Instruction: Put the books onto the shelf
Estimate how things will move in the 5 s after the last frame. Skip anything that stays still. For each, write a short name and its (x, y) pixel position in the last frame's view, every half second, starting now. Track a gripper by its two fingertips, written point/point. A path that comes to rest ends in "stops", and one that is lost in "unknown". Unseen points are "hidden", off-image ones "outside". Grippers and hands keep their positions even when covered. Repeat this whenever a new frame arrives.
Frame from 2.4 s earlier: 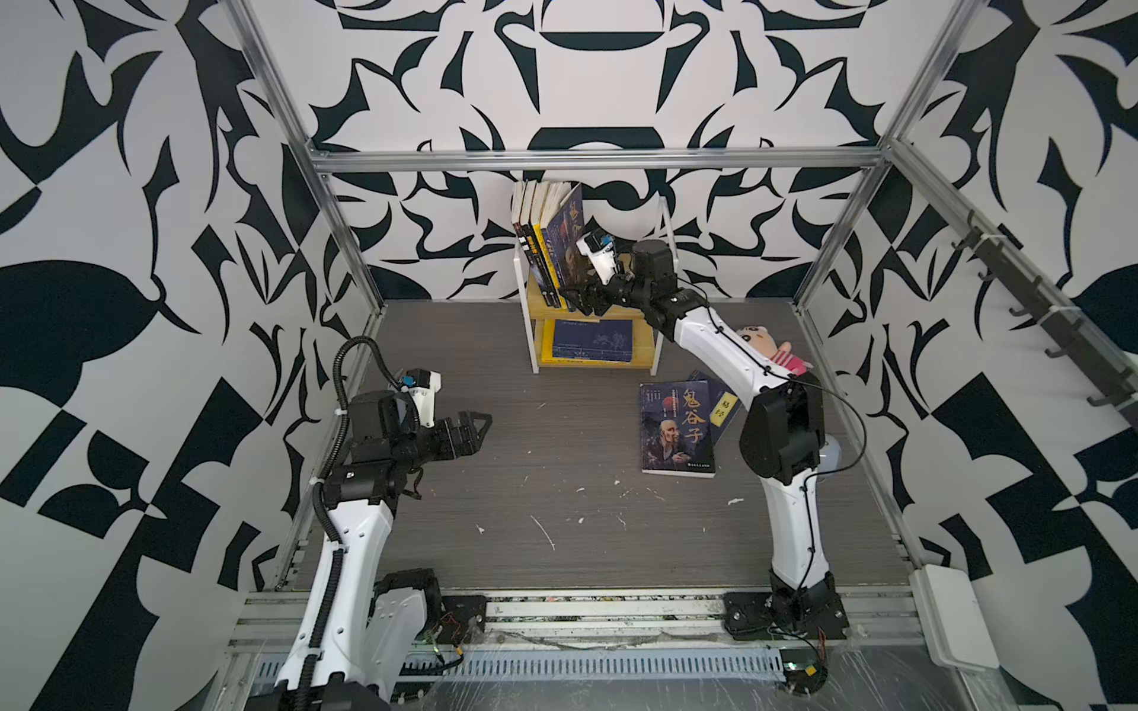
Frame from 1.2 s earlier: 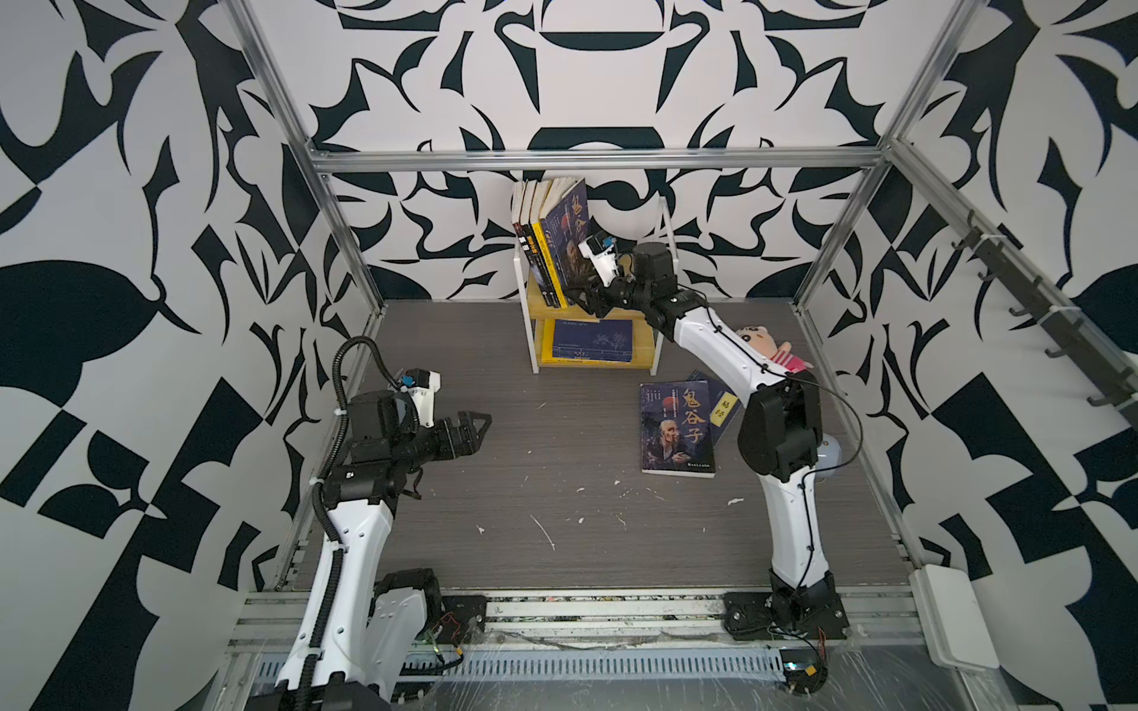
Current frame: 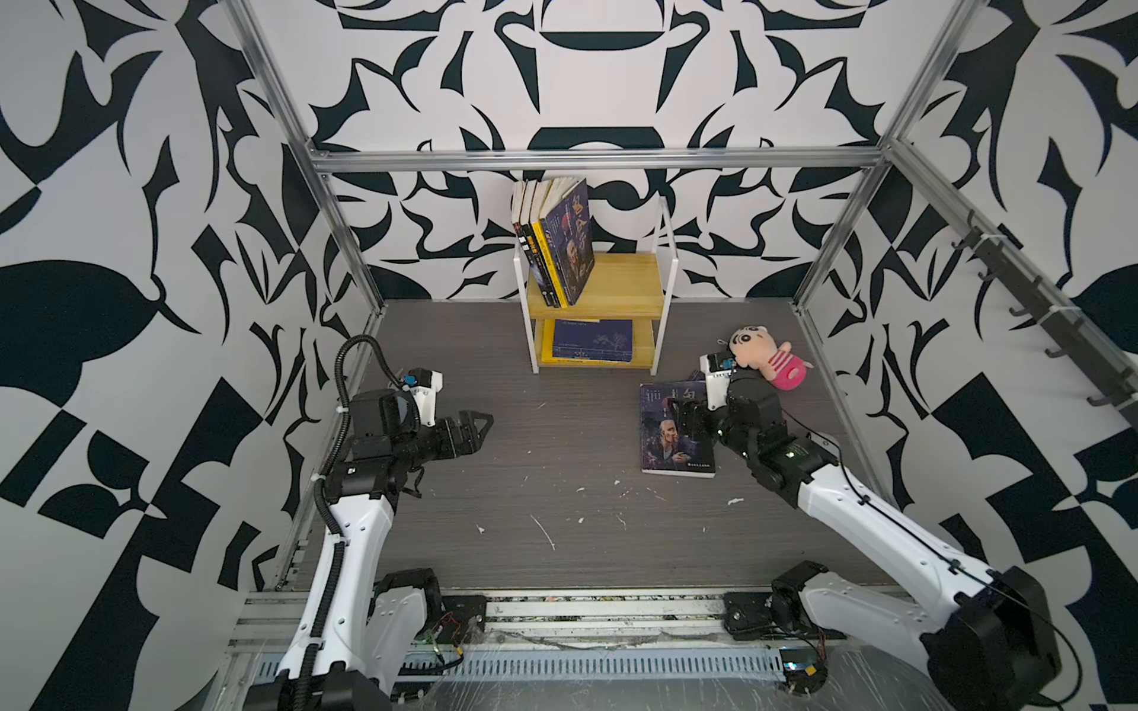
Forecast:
dark book with portrait cover: (677, 428) (677, 428) (677, 428) (677, 428) (655, 431) (622, 435) (570, 431) (556, 429) (553, 427) (550, 431) (547, 436)
robot's left gripper: (453, 424)/(491, 419) (453, 425)/(490, 419) (452, 425)/(488, 417) (451, 424)/(487, 415) (452, 424)/(488, 415) (452, 424)/(488, 414) (472, 422)/(506, 412) (495, 430)/(526, 414) (516, 436)/(539, 418) (539, 451)/(554, 431) (546, 438)/(558, 419)
robot's right gripper: (669, 401)/(703, 396) (695, 413)/(729, 416) (700, 427)/(733, 433) (686, 430)/(713, 435) (664, 435)/(689, 436) (640, 449)/(662, 447) (586, 449)/(606, 443) (566, 443)/(587, 438) (561, 434)/(580, 431) (568, 428)/(587, 426) (557, 445)/(574, 442)

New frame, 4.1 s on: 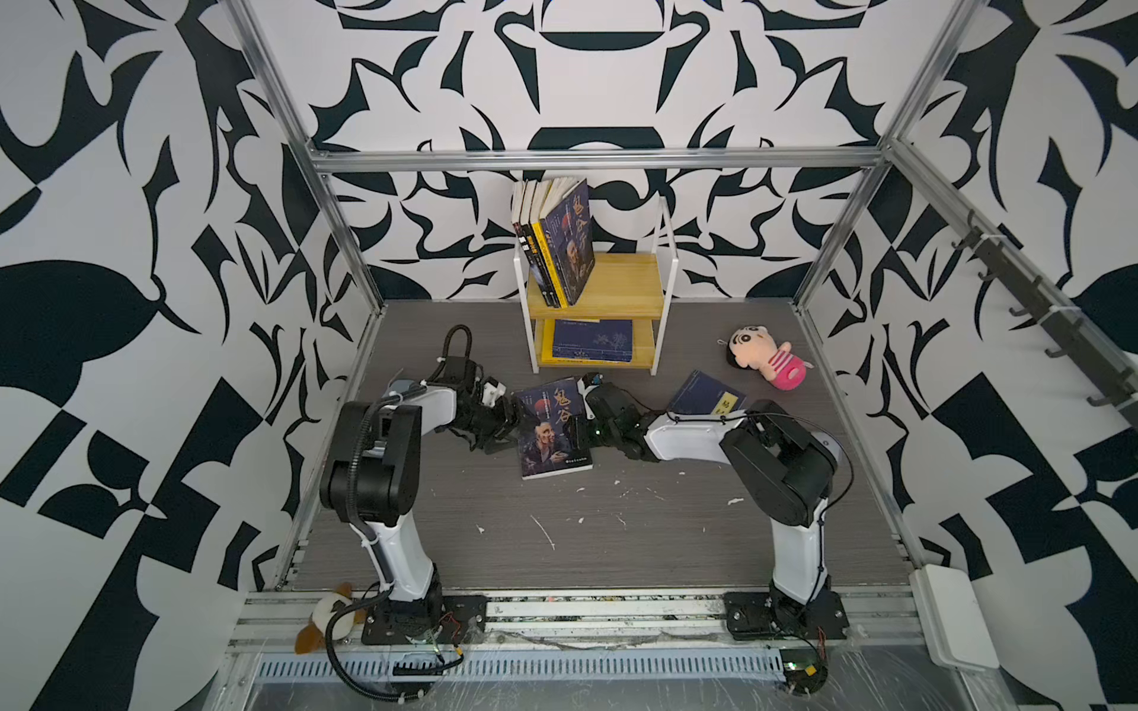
dark book with portrait cover: (553, 427) (549, 432) (546, 437) (542, 443) (543, 443) (544, 443) (556, 432) (553, 406) (542, 400) (529, 400) (514, 398)
robot's left gripper: (519, 442)/(541, 423) (544, 444)/(557, 425) (538, 442)/(553, 422) (495, 447)/(517, 427) (507, 451)/(525, 435) (510, 453)/(525, 438) (501, 446)/(525, 422) (497, 410)/(516, 389) (516, 389)/(521, 382) (511, 385)/(513, 382) (481, 390)/(484, 385)
robot's right gripper: (563, 431)/(582, 428) (564, 433)/(582, 431) (558, 446)/(574, 444) (556, 450)/(577, 449) (549, 430)/(563, 435) (543, 434)/(557, 440) (560, 434)/(562, 435) (570, 402)/(571, 403) (564, 400)/(565, 401) (580, 411)/(595, 412) (550, 414)/(577, 398)

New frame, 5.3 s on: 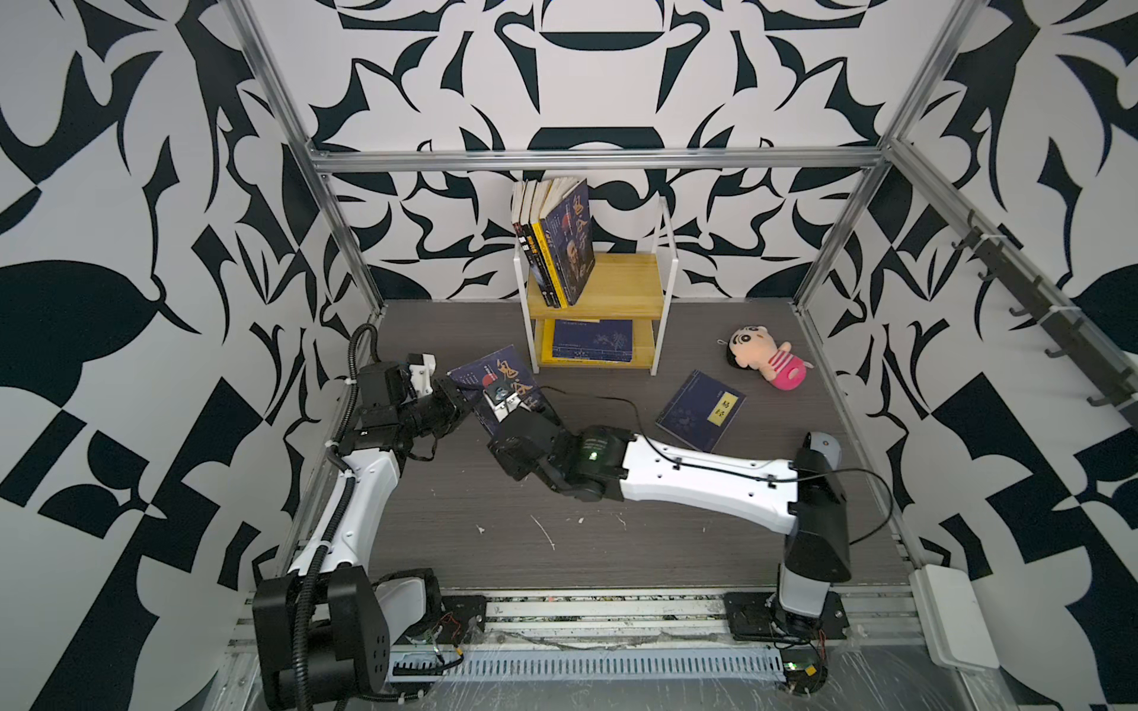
dark book with portrait cover: (503, 396) (500, 398) (518, 406) (518, 410) (511, 412) (512, 412) (522, 413) (546, 386) (585, 300) (607, 243) (596, 242)
robot's left gripper: (481, 394)/(483, 389) (479, 392)/(482, 387) (471, 388)/(486, 367) (478, 388)/(488, 366) (480, 385)/(482, 380) (481, 387)/(483, 383) (480, 388)/(482, 383) (468, 397)/(486, 370) (459, 396)/(490, 385) (442, 391)/(485, 398) (445, 392)/(487, 402)
robot's right gripper: (497, 435)/(528, 412) (497, 433)/(511, 421) (546, 426)/(548, 424) (542, 441)/(544, 438) (532, 437)/(533, 434) (489, 433)/(504, 409) (509, 420)/(518, 409) (546, 401)/(549, 398) (611, 303)/(617, 302) (610, 258)/(614, 257) (595, 246)/(599, 246)

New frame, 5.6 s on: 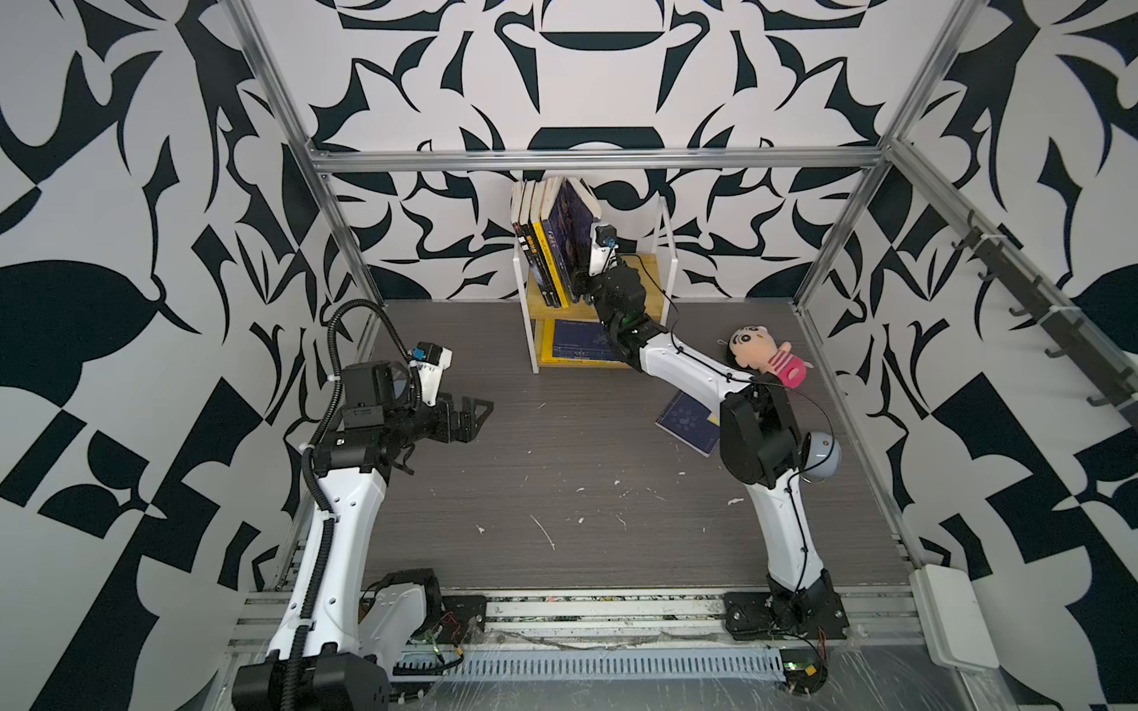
blue book with yellow label: (701, 412) (701, 412) (701, 412) (701, 412) (701, 412) (701, 412) (685, 411) (629, 409) (600, 412) stops
robot's right gripper: (579, 245)/(583, 244) (565, 252)/(578, 249) (562, 273)/(583, 264) (588, 297)/(611, 287) (688, 347)/(715, 350) (727, 401)/(754, 410) (699, 387)/(725, 397) (653, 417)/(679, 419) (606, 455)/(632, 451) (582, 399)/(592, 398) (560, 399)/(561, 399)

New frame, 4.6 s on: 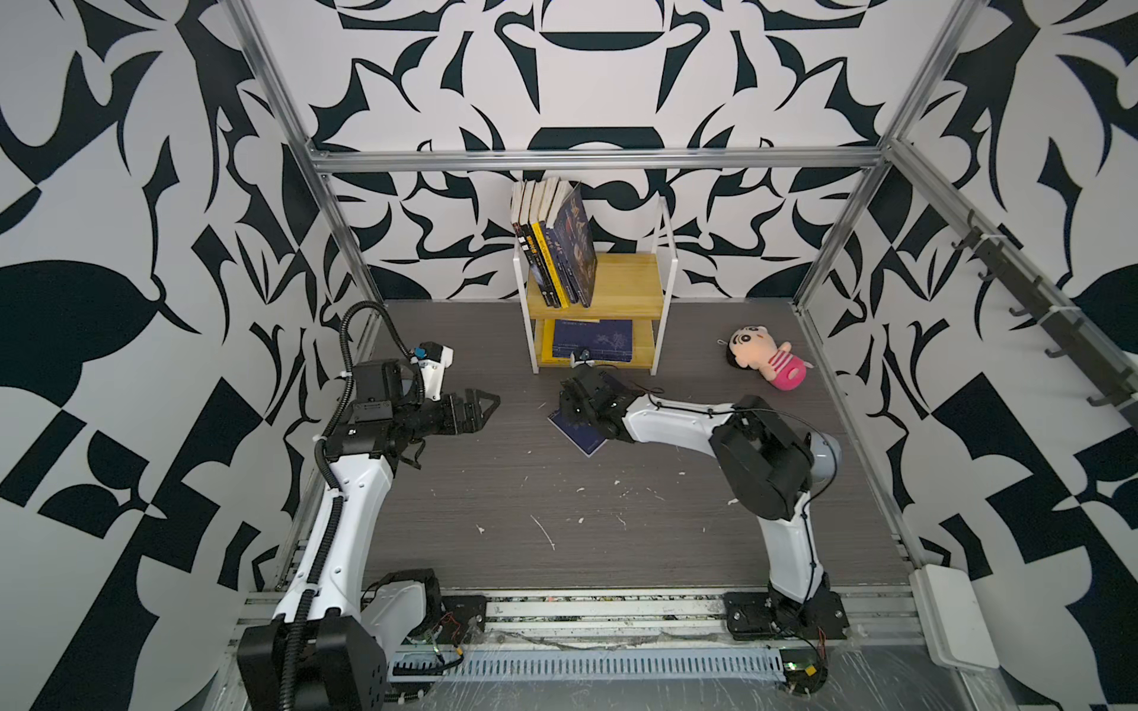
blue book with yellow label: (594, 411) (605, 411) (634, 417) (638, 418) (602, 440) (578, 462) (573, 467) (569, 463) stops
robot's left gripper: (462, 401)/(498, 400) (461, 401)/(497, 399) (463, 401)/(499, 400) (465, 400)/(500, 401) (468, 404)/(503, 410) (493, 427)/(525, 433) (512, 432)/(543, 433) (523, 443)/(550, 441) (537, 451)/(550, 445) (543, 439)/(544, 439) (543, 441)/(544, 440)
robot's right gripper: (573, 396)/(574, 396) (561, 403)/(562, 403) (641, 456)/(641, 456) (669, 399)/(690, 405) (614, 403)/(629, 404) (596, 440)/(615, 438) (609, 494)/(632, 496) (602, 459)/(619, 464) (594, 441)/(610, 446) (610, 440)/(636, 437) (578, 496)/(591, 468)

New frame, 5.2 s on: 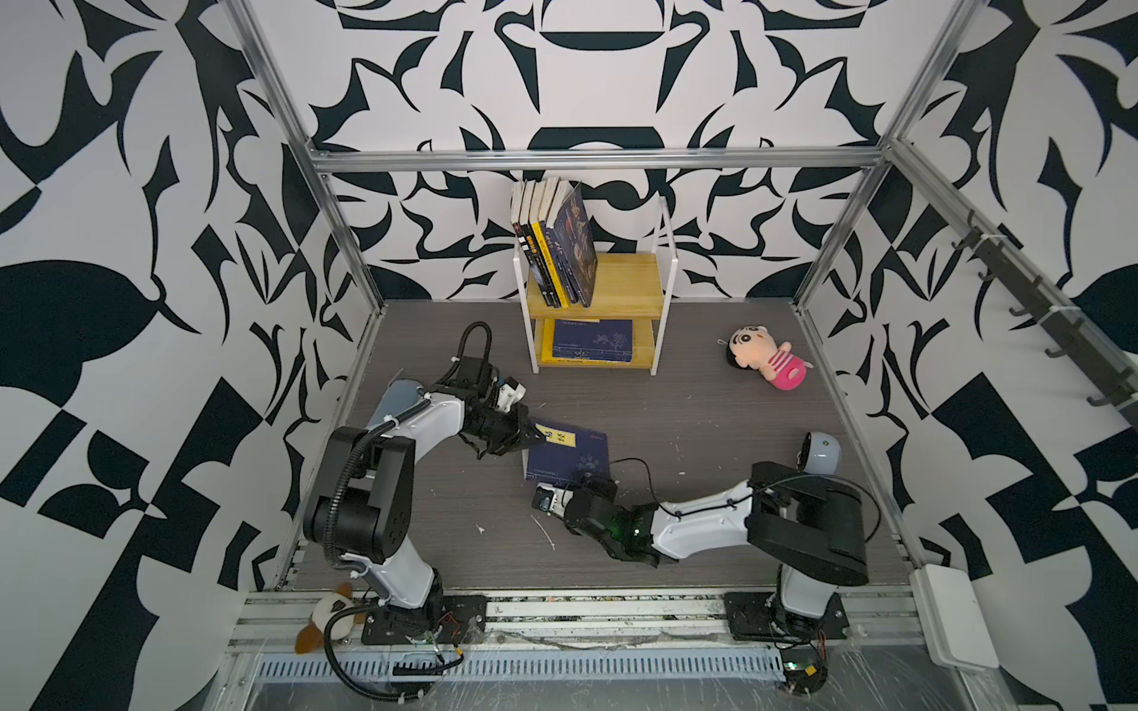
blue book with yellow label: (567, 455) (579, 419) (588, 388) (590, 362) (592, 342) stops
robot's left gripper: (543, 441)/(544, 440) (501, 419)/(525, 407) (458, 414)/(498, 415) stops
robot's right gripper: (570, 497)/(579, 470) (577, 458)/(577, 456) (611, 371)/(611, 370) (605, 340)/(605, 339) (596, 349)/(596, 347) (596, 342)/(596, 340) (595, 369)/(596, 348) (592, 360)/(594, 340) stops

